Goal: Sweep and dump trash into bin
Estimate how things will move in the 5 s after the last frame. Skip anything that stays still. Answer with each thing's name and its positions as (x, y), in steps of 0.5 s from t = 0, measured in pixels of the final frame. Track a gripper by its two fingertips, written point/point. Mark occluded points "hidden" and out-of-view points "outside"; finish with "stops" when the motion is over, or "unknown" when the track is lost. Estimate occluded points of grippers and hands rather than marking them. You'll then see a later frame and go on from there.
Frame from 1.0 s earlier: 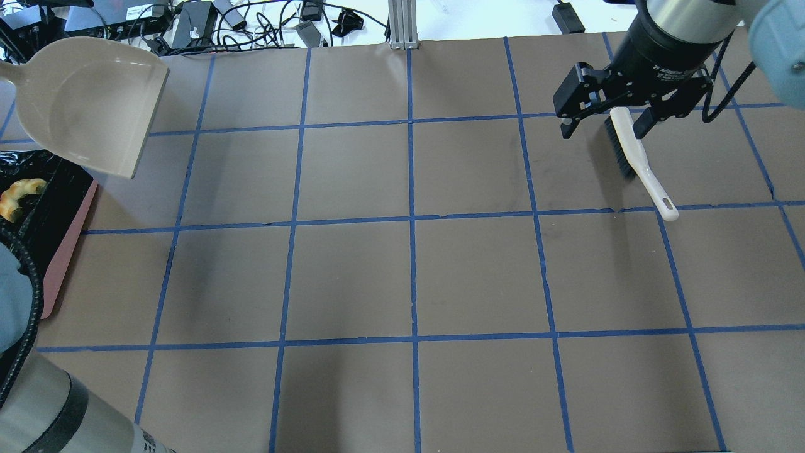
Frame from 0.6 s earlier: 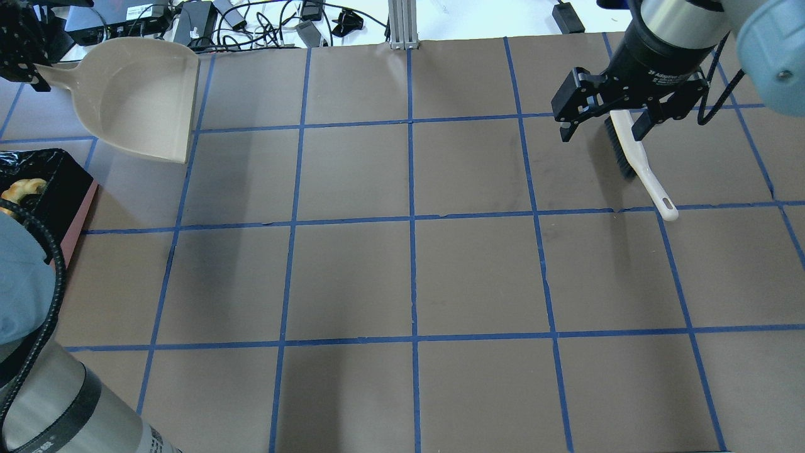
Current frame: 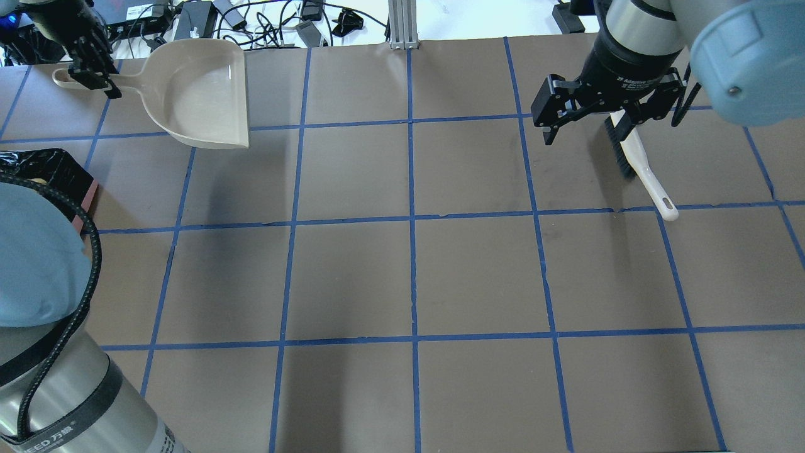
beige dustpan: (184, 92) (212, 98) (238, 113) (247, 127) (250, 140) (254, 151) (258, 161) stops
robot's left gripper: (116, 98)/(117, 86) (165, 106)/(167, 94) (183, 114)/(188, 103) (191, 126)/(196, 115) (195, 147)/(199, 137) (201, 152)/(204, 142) (204, 164)/(208, 154) (197, 163)/(202, 149) (175, 150)/(184, 118) (151, 112)/(158, 75) (113, 75)/(128, 33)

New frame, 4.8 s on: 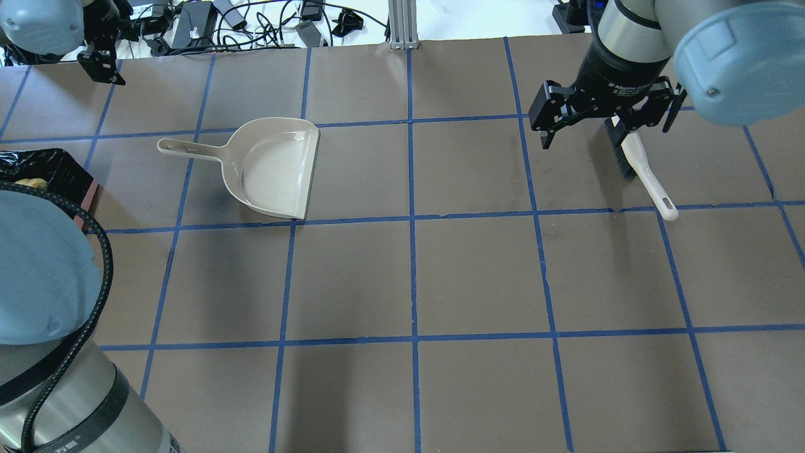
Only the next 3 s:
robot's left gripper: (123, 86)/(135, 46) (101, 53)/(127, 11) (112, 46)/(157, 10) (146, 68)/(206, 48) (189, 104)/(252, 92) (213, 139)/(274, 137) (221, 146)/(281, 147)

